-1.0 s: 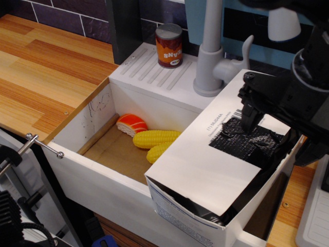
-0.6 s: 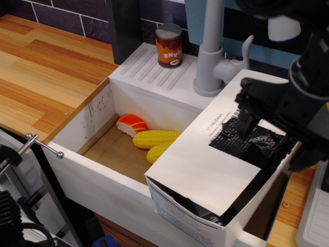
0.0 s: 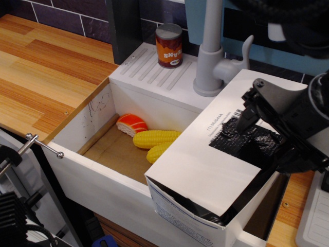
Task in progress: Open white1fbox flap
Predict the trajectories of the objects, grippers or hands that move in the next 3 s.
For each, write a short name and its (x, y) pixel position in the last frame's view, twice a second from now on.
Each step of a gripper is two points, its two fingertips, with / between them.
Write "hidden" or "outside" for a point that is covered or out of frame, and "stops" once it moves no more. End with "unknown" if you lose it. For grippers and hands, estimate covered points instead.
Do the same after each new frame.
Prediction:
white box flap with black tape: (222, 142) (222, 139) (220, 129) (206, 104) (183, 99) (168, 94) (161, 98)
black robot gripper: (238, 131)/(274, 169) (230, 123)/(264, 163) (225, 100)/(260, 142) (198, 57)/(225, 100) (176, 34)/(193, 80) (150, 29)/(166, 72) (127, 44)/(150, 82)

